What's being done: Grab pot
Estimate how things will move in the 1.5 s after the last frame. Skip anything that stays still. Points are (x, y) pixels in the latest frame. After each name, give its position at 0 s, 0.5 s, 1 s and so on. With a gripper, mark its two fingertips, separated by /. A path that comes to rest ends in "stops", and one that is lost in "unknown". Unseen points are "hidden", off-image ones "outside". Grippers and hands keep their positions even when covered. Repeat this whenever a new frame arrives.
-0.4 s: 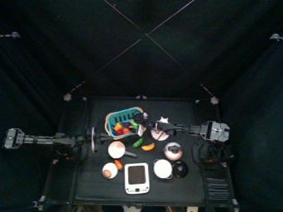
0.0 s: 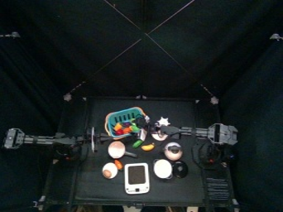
right gripper: (132, 134)/(134, 125) (149, 161)/(151, 150) (158, 169)/(159, 156) (157, 165)/(157, 155)

